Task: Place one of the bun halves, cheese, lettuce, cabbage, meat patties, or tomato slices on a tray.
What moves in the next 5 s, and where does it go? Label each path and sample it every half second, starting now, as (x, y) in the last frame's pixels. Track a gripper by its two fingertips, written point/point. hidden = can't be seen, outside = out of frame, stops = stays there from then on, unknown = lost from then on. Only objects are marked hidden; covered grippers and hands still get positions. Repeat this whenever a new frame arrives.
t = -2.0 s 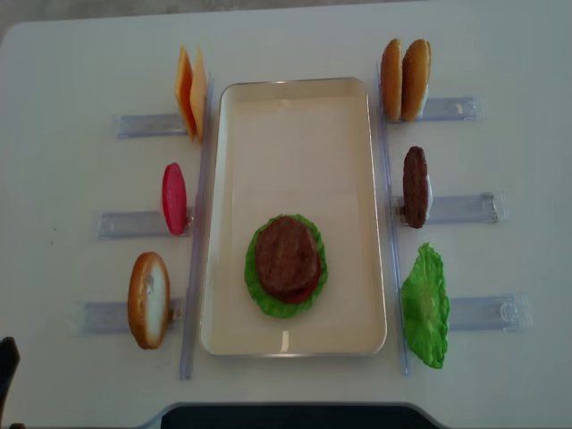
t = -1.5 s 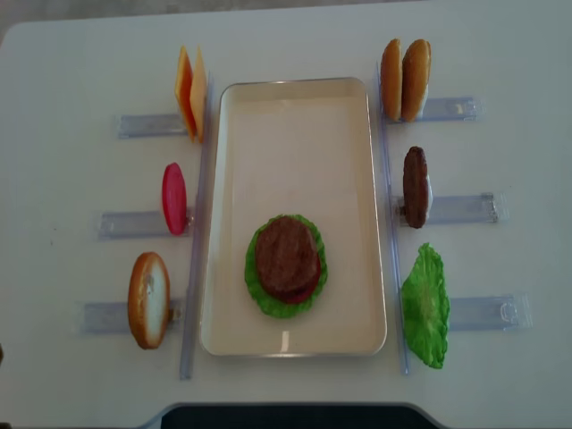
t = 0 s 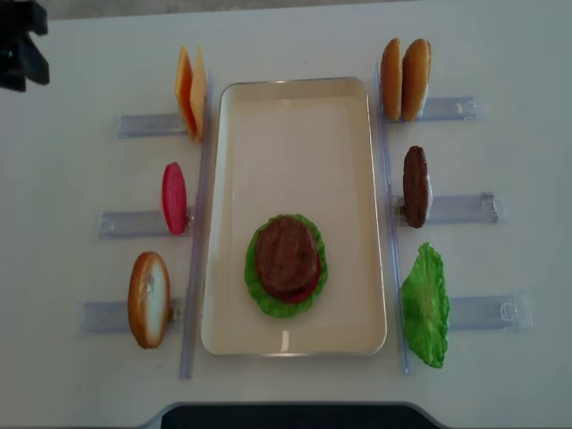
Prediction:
black robot gripper: (23, 90)/(47, 83) (47, 52)/(68, 44) (71, 13)/(90, 4) (115, 24)/(137, 16) (159, 34)/(184, 28) (186, 47)/(211, 42) (189, 61)/(215, 59) (192, 76)/(218, 75) (191, 82)/(216, 82) (192, 85)/(214, 85) (195, 86)/(212, 87)

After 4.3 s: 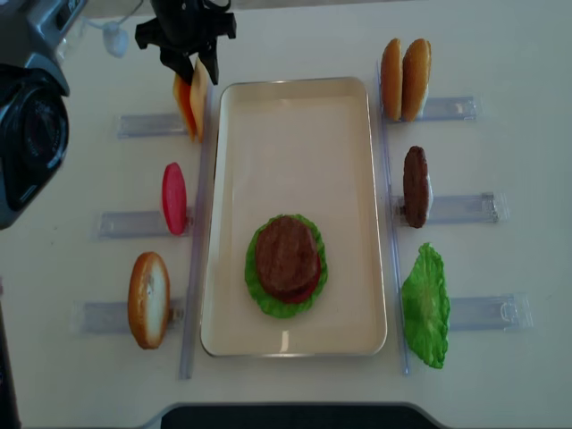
orange cheese slice: (198, 95) (199, 94) (200, 94) (199, 84) (191, 34) (179, 8) (173, 2) (147, 72) (114, 165) (104, 215) (141, 227)
black robot gripper: (190, 85)/(215, 85) (193, 86)/(213, 86) (196, 87)/(210, 87) (197, 76)/(206, 77) (187, 18)/(194, 18) outside outside outside (97, 190)/(104, 183) (99, 203)/(107, 197) (137, 214)/(145, 208)

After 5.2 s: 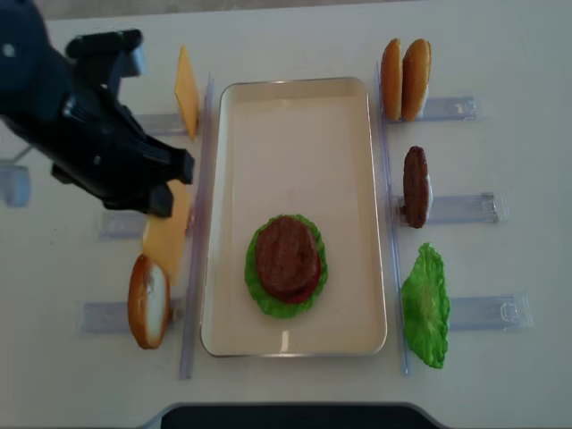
orange cheese slice: (166, 230) (216, 219) (266, 208) (300, 204) (291, 218) (284, 227) (283, 237) (283, 243) stops
black robot gripper: (164, 214)/(171, 208) (213, 205)/(219, 199) (261, 196)/(268, 190) (294, 194)/(299, 188) (283, 209)/(287, 203) (275, 219)/(279, 215) (272, 228)/(277, 225) (273, 235)/(277, 231) (272, 233)/(277, 229) (274, 231)/(279, 228) (277, 235)/(282, 231)

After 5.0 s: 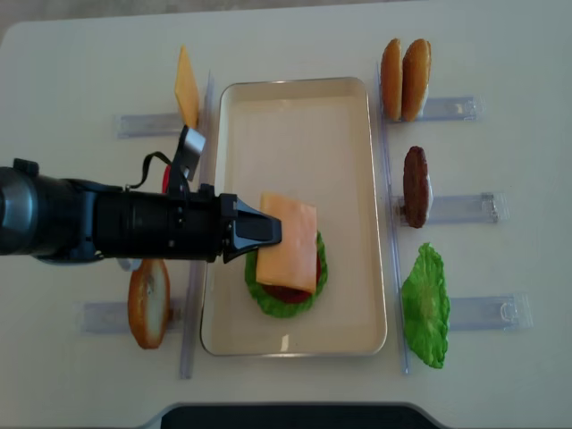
orange cheese slice: (287, 242) (289, 250) (288, 248) (287, 250) (286, 252) stops
black robot gripper: (277, 235)/(282, 231) (280, 242)/(284, 239) (278, 240)/(282, 237) (275, 243)/(284, 235) (270, 246)/(287, 232) (259, 240)/(277, 220) (247, 219)/(263, 196) (220, 188)/(240, 171) (157, 171)/(185, 162) (95, 175)/(126, 169) (24, 192)/(56, 184)

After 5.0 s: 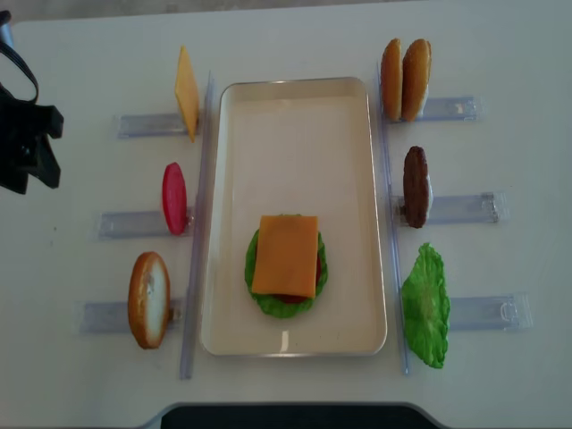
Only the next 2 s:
black robot gripper: (24, 192)/(56, 184) (15, 239)/(47, 223) (0, 299)/(32, 273) (0, 329)/(17, 325) (0, 342)/(4, 340)

